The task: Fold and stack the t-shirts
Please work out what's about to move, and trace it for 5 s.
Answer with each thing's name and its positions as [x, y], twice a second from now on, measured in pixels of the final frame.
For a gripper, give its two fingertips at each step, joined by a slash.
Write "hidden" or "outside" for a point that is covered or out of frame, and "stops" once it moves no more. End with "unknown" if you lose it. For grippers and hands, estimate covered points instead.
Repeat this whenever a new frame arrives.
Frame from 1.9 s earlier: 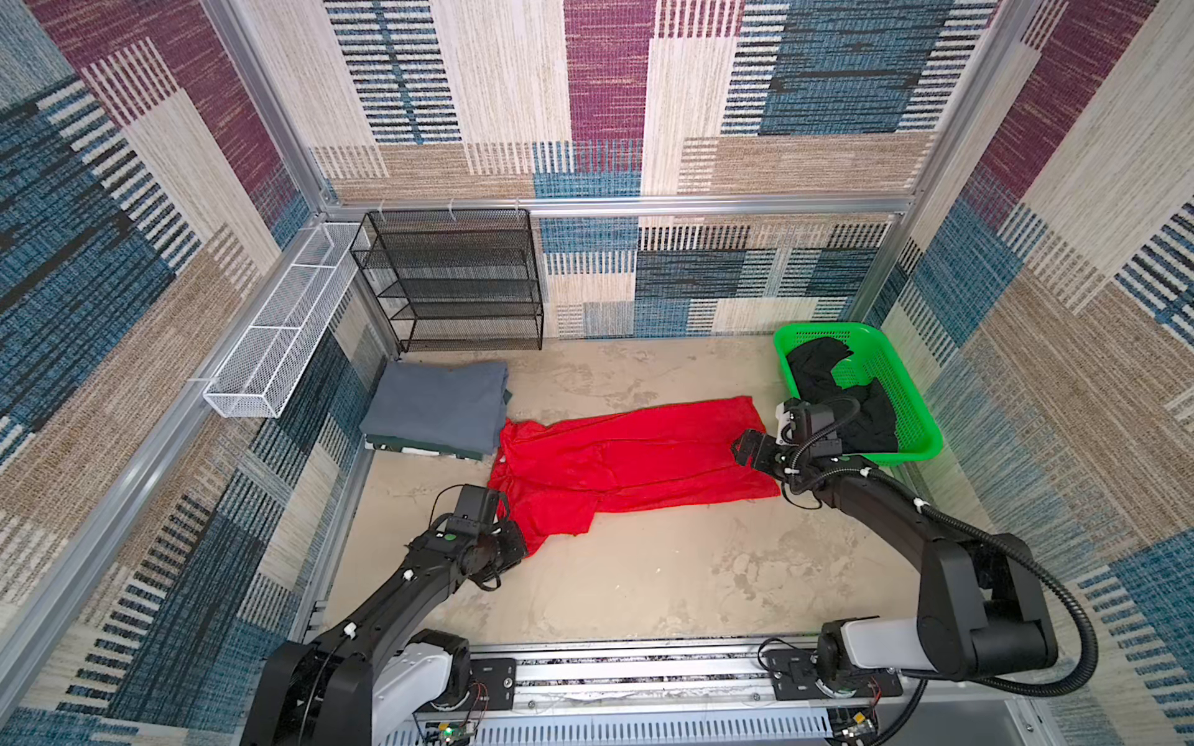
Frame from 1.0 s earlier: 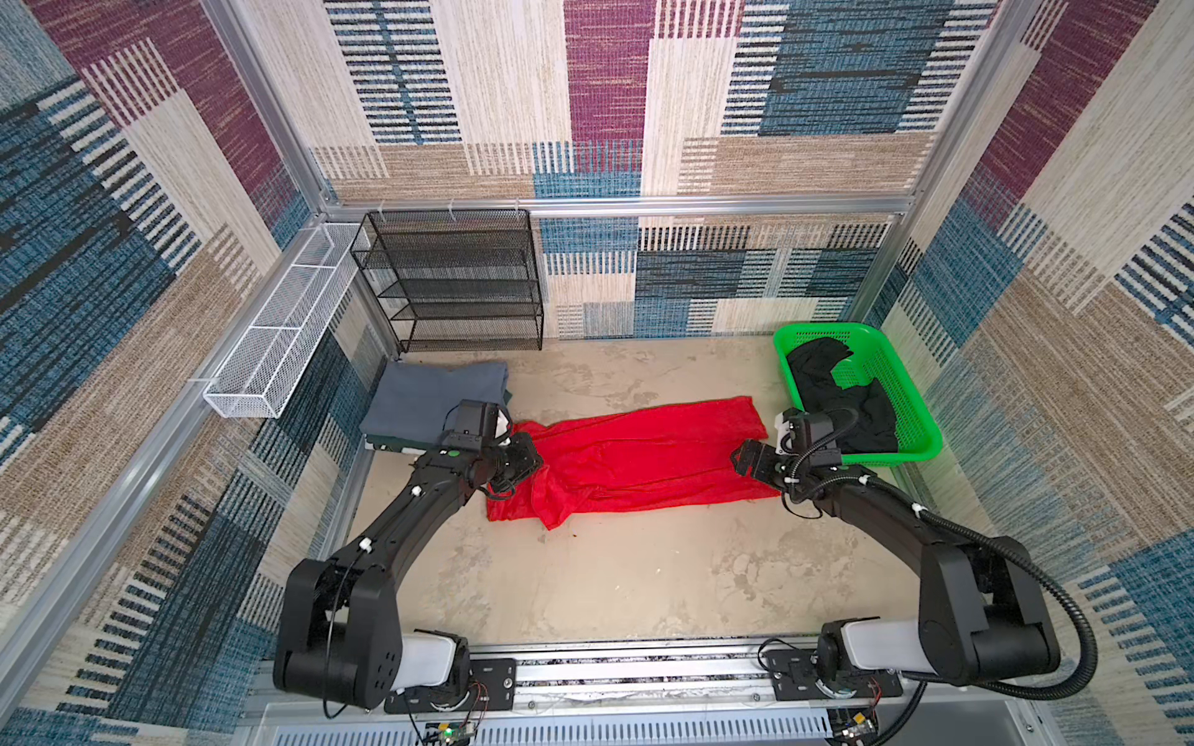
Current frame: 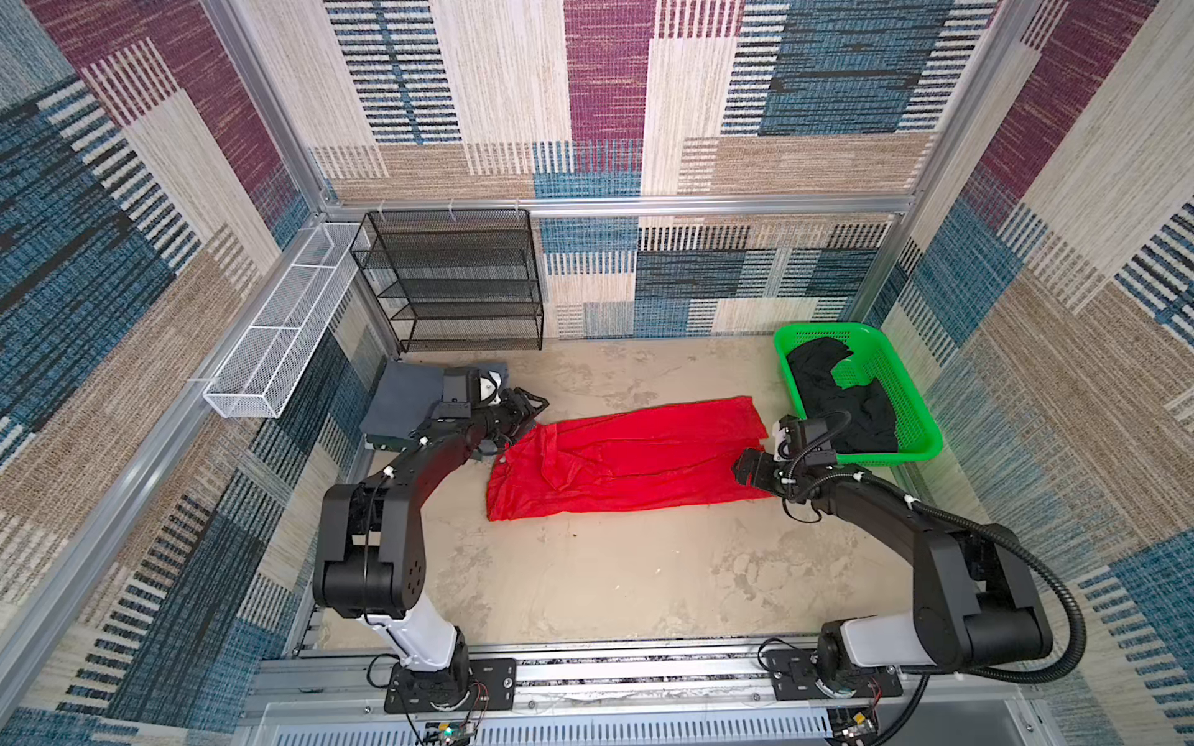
left gripper: [547, 399]/[534, 420] [541, 430]/[528, 450] [529, 459]/[519, 478] [523, 476]/[513, 497] [519, 484]/[511, 503] [513, 494]/[507, 511] [504, 503]/[501, 515] [498, 509]/[496, 517] [495, 508]/[493, 517] [498, 490]/[494, 507] [532, 442]/[534, 461]
right gripper: [737, 461]/[737, 477] [686, 447]/[689, 465] [601, 455]/[606, 471] [550, 483]/[559, 496] [550, 474]/[558, 488] [558, 459]/[563, 474] [579, 442]/[584, 461] [596, 428]/[600, 448] [608, 421]/[612, 441] [614, 438]/[619, 455] [632, 459]/[636, 477]

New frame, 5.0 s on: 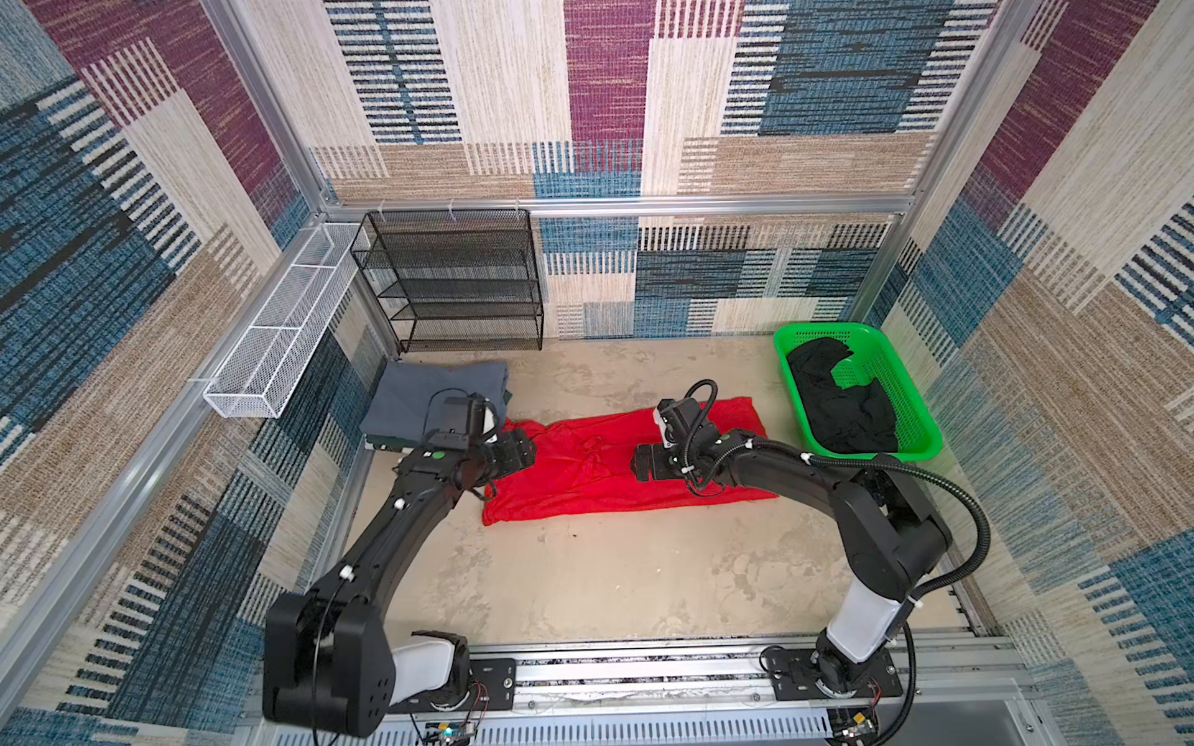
left gripper: [532, 442]/[534, 461] [567, 428]/[567, 450] [588, 421]/[588, 445] [586, 416]/[586, 440] [581, 406]/[581, 431] [578, 395]/[579, 421] [575, 383]/[576, 410] [574, 404]/[574, 433] [580, 419]/[580, 448] [595, 399]/[595, 429] [606, 380]/[606, 407]
right gripper: [632, 459]/[636, 477] [655, 466]/[657, 487] [669, 470]/[671, 492] [670, 470]/[672, 492] [670, 470]/[672, 493] [671, 471]/[673, 495] [672, 472]/[674, 496] [670, 443]/[670, 471] [676, 429]/[676, 455] [685, 435]/[685, 463] [698, 455]/[698, 483]

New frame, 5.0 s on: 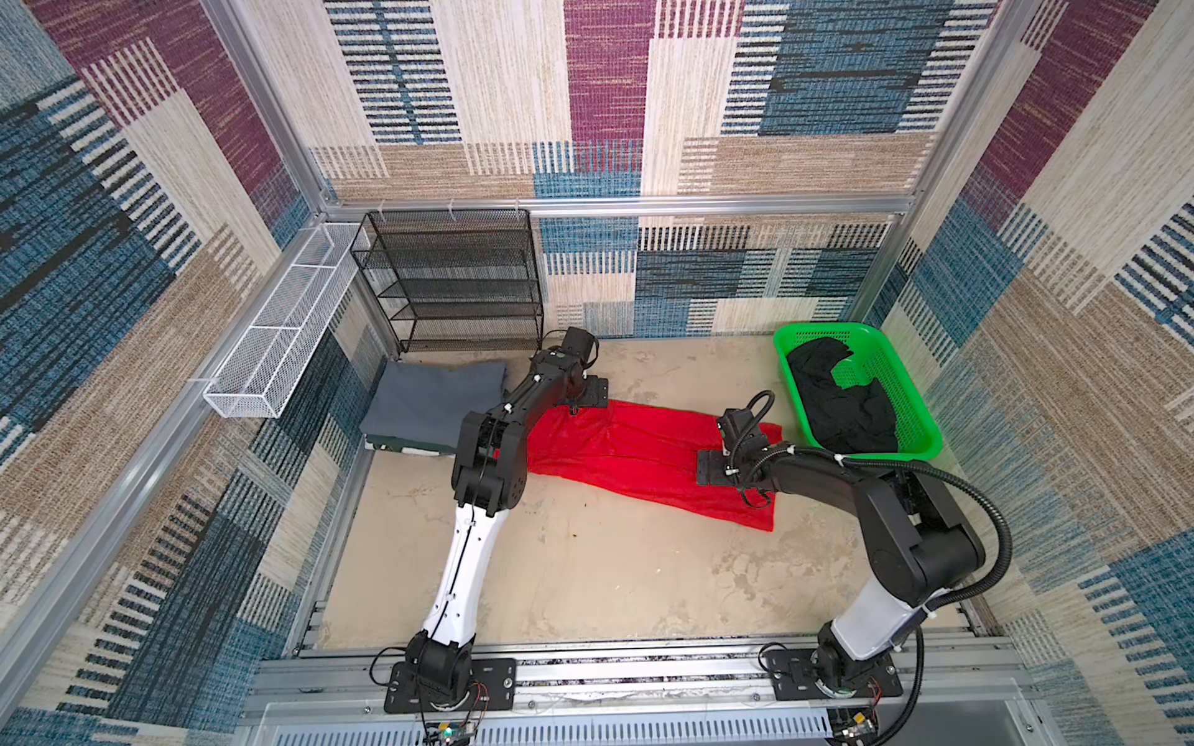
left gripper: [606, 380]/[606, 407] [631, 373]/[630, 399] [620, 366]/[617, 393] [600, 360]/[596, 387] [586, 358]/[582, 384] [574, 358]/[574, 385] [572, 360]/[574, 388] [580, 363]/[583, 390] [599, 378]/[601, 407] [616, 381]/[614, 412] [632, 379]/[629, 408]
right gripper: [698, 455]/[698, 483] [713, 475]/[709, 503] [716, 474]/[710, 502] [715, 467]/[709, 495] [713, 468]/[709, 496] [715, 470]/[710, 499] [716, 473]/[713, 501] [713, 453]/[709, 481] [709, 436]/[704, 464] [705, 445]/[703, 471] [702, 460]/[701, 483]

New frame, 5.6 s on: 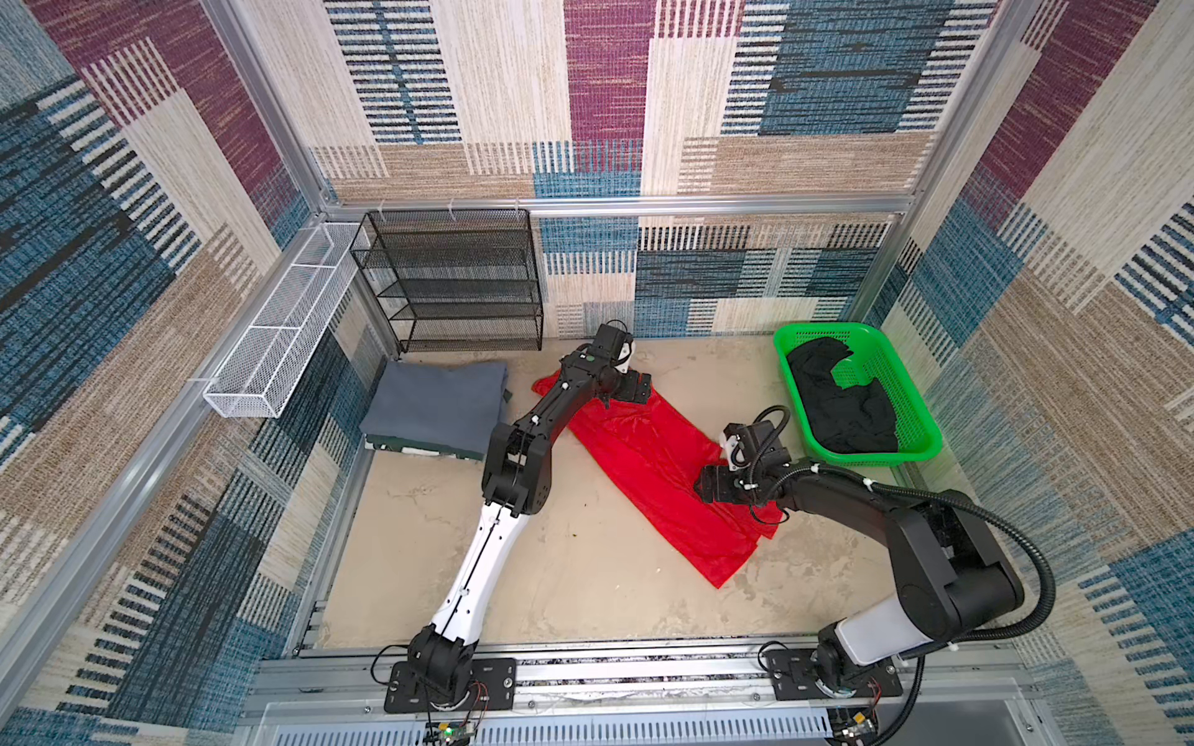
left gripper: [651, 377]/[647, 403] [663, 376]/[660, 398] [675, 375]/[674, 394] [653, 376]/[649, 396] [631, 378]/[624, 399] [611, 385]/[602, 408] [605, 407]/[596, 429] [608, 412]/[599, 433] [610, 416]/[599, 436] [614, 420]/[603, 440] [608, 455]/[595, 476]
right gripper: [698, 477]/[700, 496] [680, 499]/[680, 516] [662, 520]/[660, 535] [664, 476]/[662, 492] [665, 432]/[664, 449] [663, 394]/[664, 410] [655, 384]/[657, 396] [655, 380]/[657, 390] [679, 377]/[681, 386] [683, 367]/[685, 380] [703, 395]/[709, 412]

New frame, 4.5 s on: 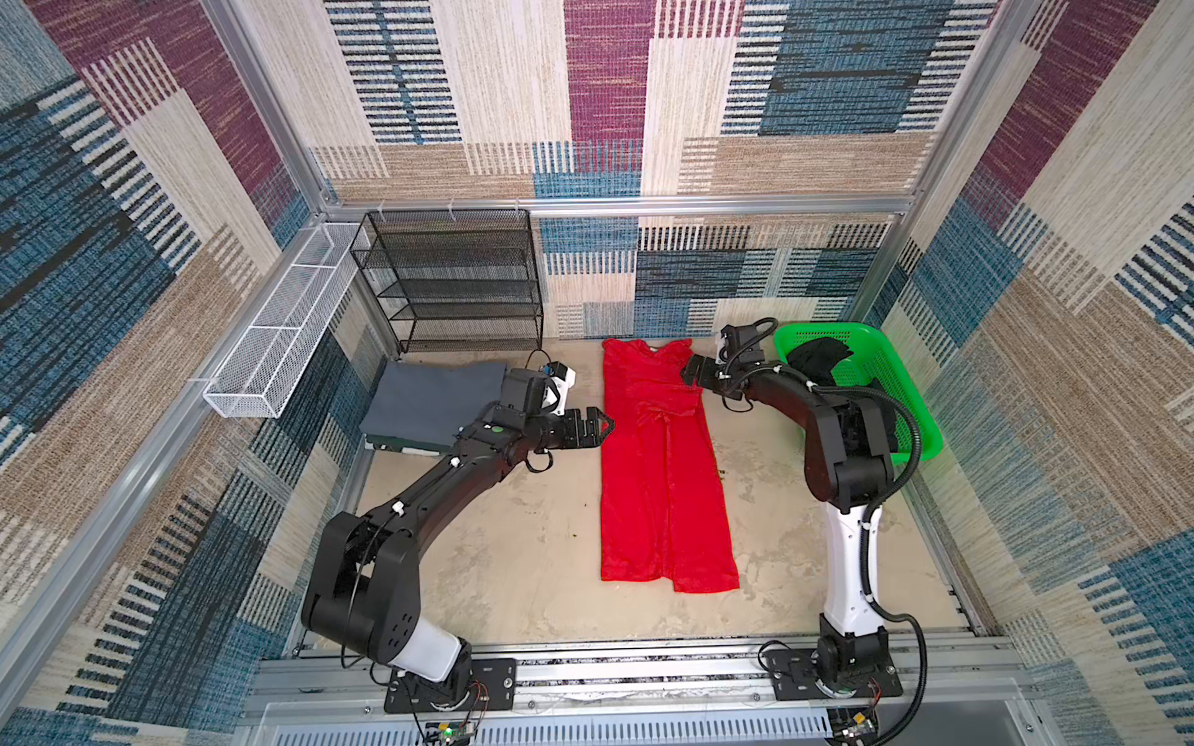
left gripper: [614, 420]/[603, 440] [608, 455]/[595, 476] [597, 474]/[584, 496] [601, 498]/[588, 517] [614, 535]/[599, 552] [606, 548]/[593, 565] [613, 551]/[600, 567] [619, 554]/[606, 569] [621, 560]/[614, 570] [616, 564]/[614, 570] [620, 549]/[618, 555]
right gripper: [683, 367]/[685, 380] [703, 395]/[709, 412] [726, 459]/[735, 479] [729, 494]/[743, 515] [728, 517]/[739, 533] [726, 541]/[739, 556] [721, 551]/[734, 565] [716, 561]/[729, 574] [721, 566]/[729, 576] [721, 558]/[725, 563] [721, 536]/[725, 542]

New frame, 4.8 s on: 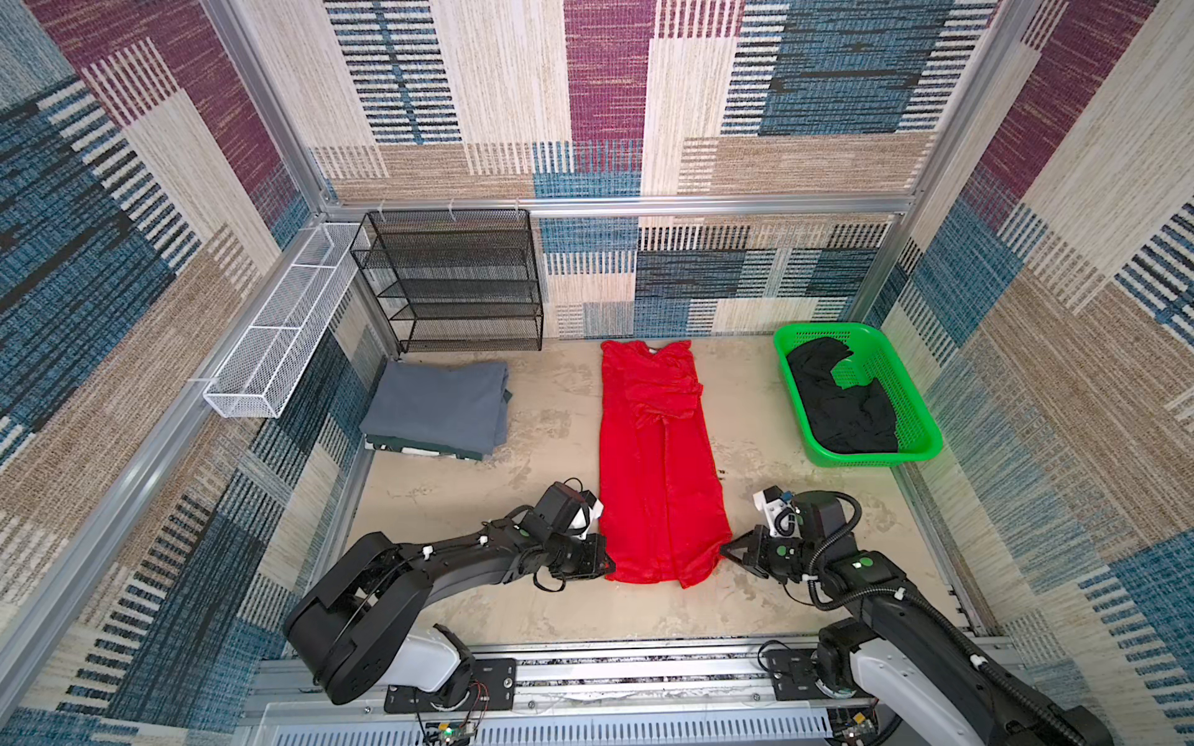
red t-shirt: [659, 466] [659, 451] [658, 436] [657, 423] [656, 419] stops
left gripper: [614, 563]/[612, 569] [629, 528]/[627, 533] [619, 492]/[618, 497] [611, 458]/[609, 463] [611, 434]/[609, 440] [612, 417]/[610, 423] [618, 399]/[609, 410] [609, 400]/[610, 414] [599, 432]/[602, 447] [599, 448]/[600, 463] [603, 453]/[603, 468]
right gripper: [720, 546]/[724, 552] [722, 520]/[726, 526] [717, 485]/[721, 491] [713, 452]/[716, 458] [710, 427]/[714, 433] [705, 411]/[708, 417] [694, 403]/[704, 415] [703, 422]/[714, 436] [708, 455]/[721, 470] [705, 467]/[718, 482] [703, 471]/[716, 486]

